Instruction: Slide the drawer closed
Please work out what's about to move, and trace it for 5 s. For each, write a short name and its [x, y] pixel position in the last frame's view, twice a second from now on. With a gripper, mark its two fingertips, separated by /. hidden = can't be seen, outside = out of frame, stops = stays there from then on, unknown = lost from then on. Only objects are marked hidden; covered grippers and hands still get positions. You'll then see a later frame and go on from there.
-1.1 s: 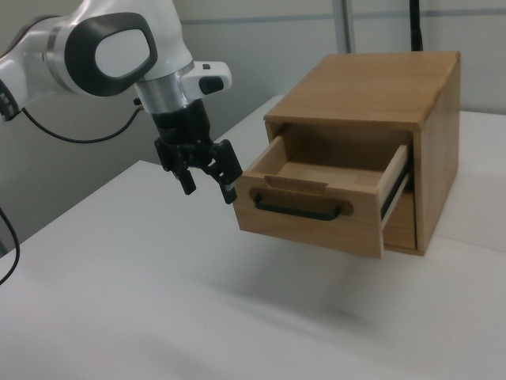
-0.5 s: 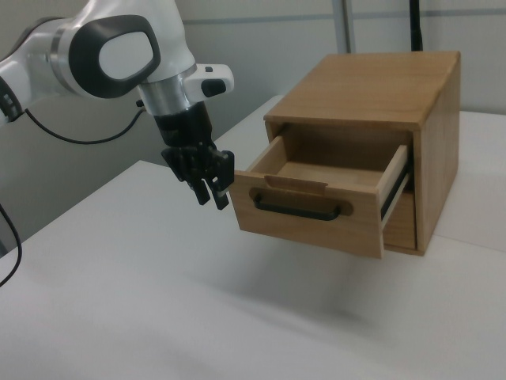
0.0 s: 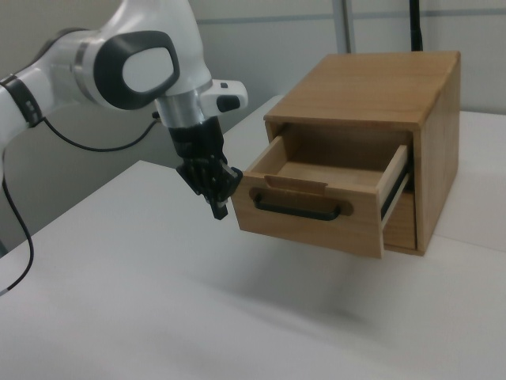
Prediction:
wooden drawer with black handle: [327, 186] [332, 177] [338, 169] [344, 160] [355, 139] [357, 135] stops
gripper: [224, 216]/[223, 216] [244, 222]/[244, 222] [263, 211]/[263, 211] [287, 194]/[286, 194] [310, 165]/[309, 165] [313, 163]/[313, 163] [296, 178]/[296, 178] [247, 191]/[246, 191] [219, 194]/[212, 192] [220, 191]/[193, 185] [223, 188]/[187, 180]

